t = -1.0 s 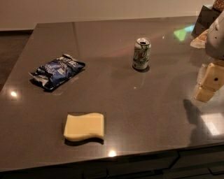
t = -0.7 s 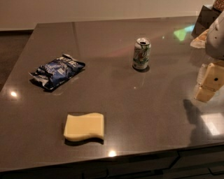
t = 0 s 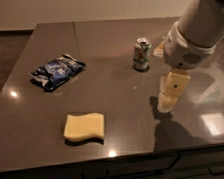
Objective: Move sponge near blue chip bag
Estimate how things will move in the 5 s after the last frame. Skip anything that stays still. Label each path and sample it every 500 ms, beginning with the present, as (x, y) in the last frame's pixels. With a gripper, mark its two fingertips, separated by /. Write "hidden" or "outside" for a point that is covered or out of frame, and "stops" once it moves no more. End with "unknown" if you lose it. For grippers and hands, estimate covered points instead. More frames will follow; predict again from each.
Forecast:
yellow sponge: (84, 127) (84, 127) (84, 127) (84, 127) (84, 127) (84, 126) (81, 117) (76, 99) (73, 72) (74, 69) (77, 67)
robot gripper: (163, 111)/(163, 89) (143, 126)/(143, 102) (127, 144)/(126, 116) (114, 155)/(114, 126) (103, 156)/(104, 126) (95, 146)/(96, 122) (89, 127)/(90, 111) (83, 107)/(85, 94) (76, 81)/(79, 68) (76, 78)/(79, 65) (79, 76)/(83, 64)

